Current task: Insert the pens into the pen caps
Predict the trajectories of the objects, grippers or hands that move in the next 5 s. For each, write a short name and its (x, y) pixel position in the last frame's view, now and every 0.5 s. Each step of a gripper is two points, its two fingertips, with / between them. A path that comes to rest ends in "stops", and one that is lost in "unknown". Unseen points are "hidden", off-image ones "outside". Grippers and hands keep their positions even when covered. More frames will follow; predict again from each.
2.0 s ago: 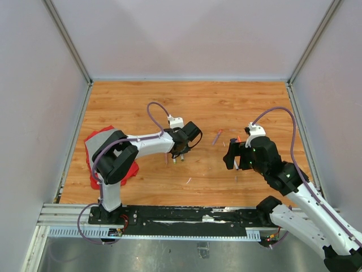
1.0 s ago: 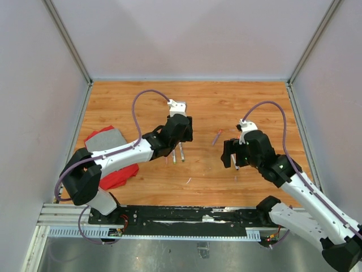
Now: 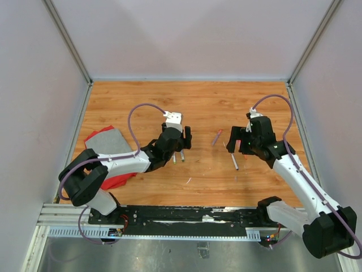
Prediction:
orange pen: (242, 148) (242, 148) (242, 148) (242, 148) (242, 148) (243, 148) (246, 147) (247, 137) (229, 139) (212, 141) (197, 142)
robot's left gripper: (177, 133)/(191, 135) (178, 134)/(191, 136) (179, 134)/(192, 137) (180, 135)/(192, 138) (180, 135)/(192, 138) (180, 135)/(192, 138) (180, 135)/(193, 138) (180, 136)/(193, 139) (183, 137)/(195, 141) (186, 137)/(198, 141) (191, 141)/(201, 144)
robot's right gripper: (228, 146)/(247, 148) (234, 149)/(246, 150) (237, 147)/(246, 148) (242, 150)/(248, 150) (242, 153)/(248, 153) (243, 153)/(246, 153) (246, 152)/(247, 152) (245, 143)/(247, 144) (218, 148)/(219, 148) (201, 151)/(203, 151) (196, 151)/(197, 151)

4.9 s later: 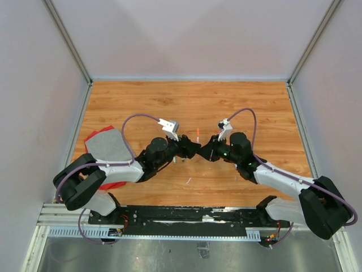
orange pen: (198, 142) (194, 143) (194, 144) (193, 143) (191, 143) stops
robot's left gripper: (191, 141)/(200, 144) (194, 142)/(199, 144) (198, 142)/(198, 142) (197, 141)/(197, 142) (195, 141)/(195, 141) stops
robot's right gripper: (197, 151)/(198, 150) (193, 152)/(194, 151) (192, 152)/(193, 151) (199, 153)/(207, 150) (219, 155)/(230, 153) (229, 158)/(241, 158) (229, 165)/(242, 165) (231, 170)/(239, 170) (233, 176)/(239, 176) (234, 179)/(238, 179) (235, 180)/(237, 180)

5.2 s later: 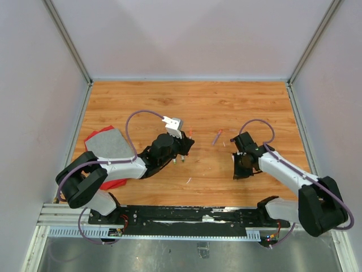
orange pen: (189, 142) (192, 142) (196, 145) (200, 152) (204, 154) stops
small translucent pen cap: (235, 178) hidden hidden hidden (221, 135) (216, 137) (215, 138) stops
robot's left gripper: (193, 140)/(193, 140) (193, 141)/(194, 141) (206, 146)/(207, 146) (205, 149)/(205, 150) (209, 153)/(209, 154) stops
robot's right gripper: (236, 177)/(237, 177) (233, 160)/(234, 160) (230, 149)/(231, 149) (229, 141)/(230, 141) (223, 134)/(223, 134) (218, 134)/(218, 134) (215, 136)/(216, 136) stops

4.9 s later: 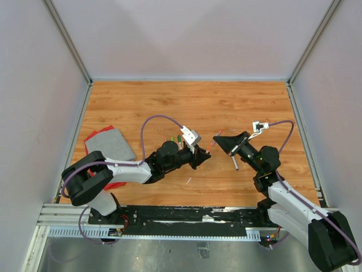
orange pen: (205, 155) (205, 155) (205, 156) (204, 156) (204, 156) (203, 158) (202, 159) (202, 160) (200, 162) (197, 167) (195, 170)
small translucent pen cap: (213, 139) (213, 141) (211, 144) (210, 147) (208, 150) (208, 150) (207, 151) (207, 152) (205, 155) (202, 160) (200, 163)
robot's left gripper: (210, 155)/(211, 155) (210, 155)/(211, 155) (210, 155)/(210, 155) (209, 157)/(209, 157) (209, 155)/(210, 155) (210, 154)/(210, 155) (210, 154)/(210, 155) (209, 155)/(210, 155) (208, 156)/(209, 157) (204, 164)/(204, 165) (200, 170)/(201, 170)
robot's right gripper: (215, 136)/(215, 136) (214, 139)/(214, 139) (212, 141)/(212, 141) (209, 145)/(209, 144) (208, 148)/(213, 146) (214, 136)/(223, 135) (210, 136)/(214, 136) (210, 137)/(211, 137) (208, 140)/(209, 140) (205, 149)/(206, 149) (201, 156)/(202, 156)

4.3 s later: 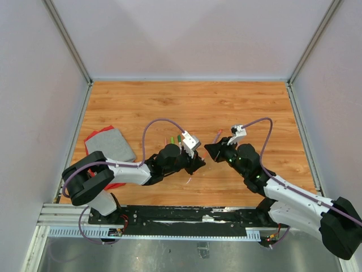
orange pen: (197, 166) (196, 169) (194, 172) (192, 176) (196, 168) (199, 161) (201, 159) (201, 159) (201, 159) (201, 157) hidden
small translucent pen cap: (203, 159) (201, 162) (199, 165) (197, 168) (201, 160) (205, 152) (206, 150) (206, 149) (206, 149) (206, 147) hidden
robot's left gripper: (205, 161)/(205, 162) (202, 168)/(203, 168) (198, 174)/(199, 174) (198, 174)/(199, 175) (202, 171)/(203, 172) (210, 157)/(210, 158) (209, 156)/(210, 156) stops
robot's right gripper: (205, 146)/(206, 146) (202, 154)/(204, 153) (199, 160)/(200, 160) (199, 160)/(200, 160) (201, 157)/(202, 156) (204, 151)/(212, 148) (206, 154)/(212, 152) (205, 151)/(211, 150) (207, 149)/(212, 148) (205, 148)/(209, 147) (202, 146)/(205, 145)

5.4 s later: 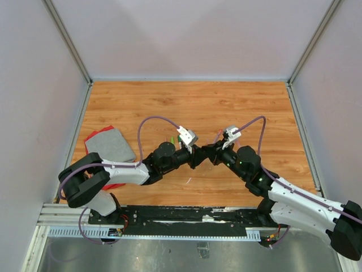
orange pen: hidden (215, 145) (214, 145) (204, 156) (201, 157) (201, 155) (201, 154) (198, 153) (194, 151) (190, 148) (192, 143)
small translucent pen cap: hidden (217, 140) (215, 140) (211, 148) (210, 147) (210, 142) (209, 142) (205, 141) (200, 139) (196, 137) (196, 132)
robot's left gripper: (208, 153)/(210, 154) (203, 148)/(209, 153) (188, 133)/(196, 136) (185, 132)/(197, 138) (189, 138)/(200, 145) (198, 144)/(205, 150) (204, 147)/(207, 150) (208, 150)/(208, 150) (204, 145)/(204, 145) (194, 145)/(195, 145) (196, 138)/(196, 138)
robot's right gripper: (203, 145)/(205, 145) (213, 141)/(214, 140) (213, 144)/(215, 142) (196, 164)/(196, 162) (193, 160)/(192, 159) (193, 159)/(192, 159) (194, 159)/(193, 159) (194, 160)/(192, 159) (201, 158)/(197, 153) (212, 152)/(217, 143) (227, 135)/(237, 130)

